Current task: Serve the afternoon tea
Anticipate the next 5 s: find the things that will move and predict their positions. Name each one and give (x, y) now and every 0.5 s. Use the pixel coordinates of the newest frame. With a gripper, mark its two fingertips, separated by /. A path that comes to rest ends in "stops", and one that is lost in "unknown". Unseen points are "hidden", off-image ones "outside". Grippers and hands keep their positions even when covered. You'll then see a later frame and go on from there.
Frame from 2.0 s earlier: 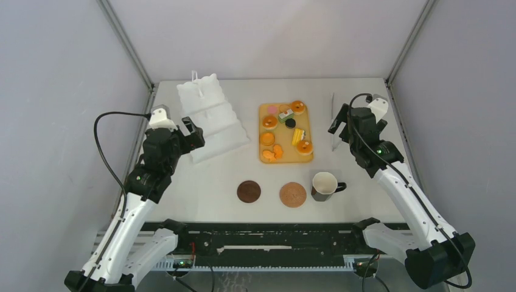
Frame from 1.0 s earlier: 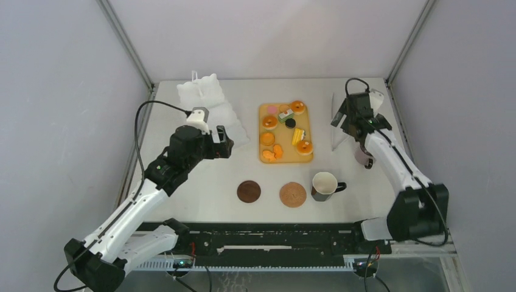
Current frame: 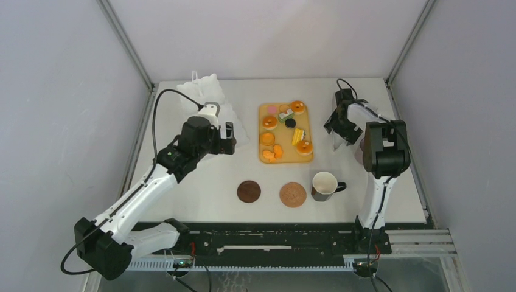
metal serving tongs: (338, 121) (339, 120) (330, 124) (326, 126) (323, 126) (323, 125) (323, 125) (325, 127) (327, 132) stops
robot's right gripper: (332, 133)/(348, 144) (334, 129)/(343, 134) (328, 134)/(333, 134) (326, 138)/(331, 138) (317, 135)/(336, 134) (316, 123)/(334, 126) (317, 124)/(333, 126) (323, 128)/(327, 128) (324, 133)/(331, 133) (322, 123)/(341, 124) (317, 128)/(337, 130)

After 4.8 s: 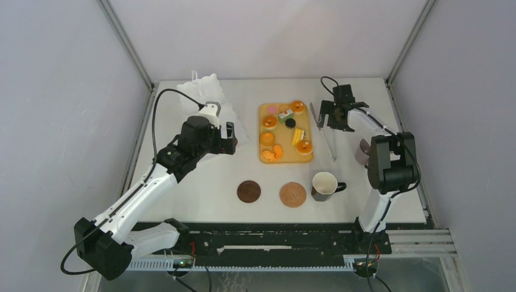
metal serving tongs: (327, 131) (327, 131) (327, 131) (327, 131) (326, 131) (330, 124) (326, 120) (311, 129) (308, 135) (309, 138) (308, 142)
robot's left gripper: (214, 137)/(236, 140) (214, 136)/(236, 139) (214, 136)/(236, 139) (214, 136)/(237, 139) (214, 136)/(237, 139) (214, 136)/(237, 139) (209, 137)/(232, 140) (205, 135)/(229, 137) stops
robot's right gripper: (322, 126)/(342, 129) (319, 133)/(339, 135) (319, 132)/(336, 135) (318, 132)/(335, 134) (320, 134)/(333, 135) (329, 135)/(329, 135) (328, 113)/(328, 113) (306, 133)/(307, 133) (304, 139)/(307, 140) (306, 144)/(311, 145) (307, 150)/(311, 150)

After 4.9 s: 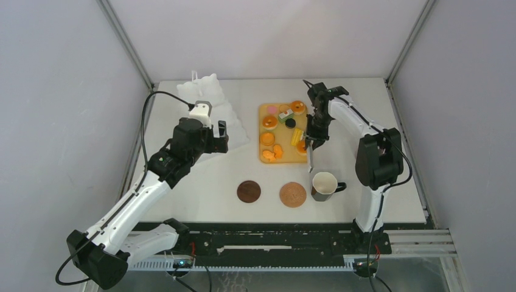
metal serving tongs: (310, 142) (299, 142) (297, 152) (299, 160) (297, 158) (294, 153) (291, 152) (292, 148) (291, 146) (289, 145) (286, 144)
yellow cake slice: (297, 136) (288, 137) (285, 138) (285, 138) (284, 137) (282, 136) (281, 136) hidden hidden hidden hidden
robot's right gripper: (307, 149)/(311, 150) (295, 147)/(298, 147) (300, 151)/(306, 151) (293, 163)/(303, 162) (291, 162)/(301, 161) (287, 158)/(298, 157) (284, 157)/(295, 157) (290, 157)/(300, 157) (285, 155)/(296, 156) (282, 152)/(293, 154) (281, 150)/(289, 151)

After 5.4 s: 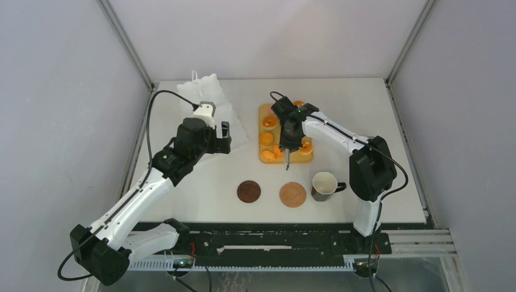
metal serving tongs: (288, 144) (289, 147) (290, 149) (292, 150) (290, 145) (288, 135) (276, 123) (262, 108) (245, 101) (241, 105) (239, 108)
yellow cake slice: hidden (281, 130) (281, 131) (281, 131) (279, 123) (275, 111) (257, 96) (241, 82) (222, 77) (219, 84) (215, 88)
robot's left gripper: (206, 135)/(230, 138) (178, 102)/(203, 96) (179, 81)/(203, 78) (191, 77)/(200, 77) (202, 79)/(202, 79) (207, 80)/(207, 80) (206, 81)/(209, 80) (190, 75)/(207, 73) (154, 99)/(172, 91) (154, 110)/(171, 101) (154, 110)/(170, 101)
robot's right gripper: (285, 150)/(289, 151) (287, 148)/(292, 148) (289, 152)/(294, 152) (289, 152)/(294, 152) (291, 148)/(296, 148) (287, 137)/(292, 137) (273, 127)/(279, 126) (258, 113)/(264, 112) (242, 104)/(247, 104) (240, 111)/(245, 110) (236, 114)/(243, 113)

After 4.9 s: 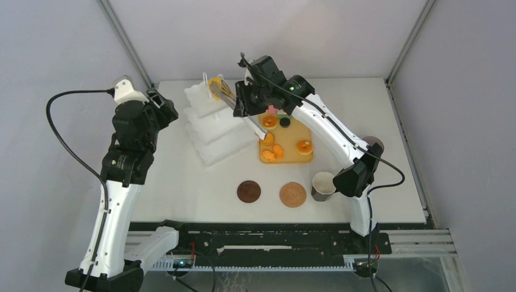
metal serving tongs: (239, 108) (239, 107) (239, 106) (240, 104) (249, 100) (245, 105) (245, 107) (243, 107) (242, 107) (249, 105) (288, 129)
robot's right gripper: (236, 114)/(243, 113) (235, 113)/(244, 111) (235, 112)/(245, 109) (235, 110)/(246, 108) (243, 105)/(253, 102) (240, 112)/(250, 110) (243, 112)/(246, 111) (239, 111)/(243, 111) (237, 112)/(241, 111) (244, 108)/(252, 107) (291, 127)/(299, 127)

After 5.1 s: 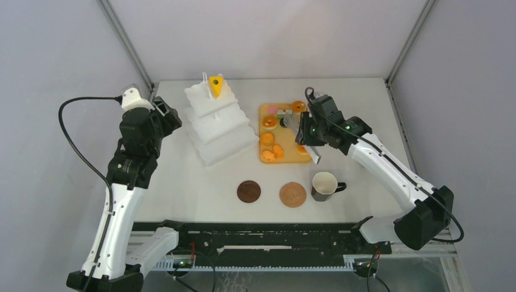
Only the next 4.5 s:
metal serving tongs: (301, 137) (296, 148) (293, 155) (293, 156) (293, 155) (292, 146) (282, 130) (255, 120) (230, 120) (224, 114)
orange fish-shaped pastry: (278, 151) (278, 151) (279, 150) (280, 149) (281, 144) (281, 130) (265, 109) (229, 98) (206, 100) (203, 96)
robot's left gripper: (158, 118)/(174, 110) (153, 123)/(170, 115) (153, 123)/(170, 115) (154, 125)/(171, 117) (154, 125)/(171, 117) (146, 128)/(163, 119) (140, 131)/(157, 121) (138, 134)/(154, 123) stops
robot's right gripper: (297, 140)/(305, 140) (287, 161)/(298, 159) (286, 162)/(296, 159) (288, 162)/(297, 160) (289, 162)/(297, 160) (289, 148)/(297, 146) (279, 133)/(287, 130) (252, 124)/(260, 120) (224, 127)/(232, 122) (222, 120)/(230, 116)

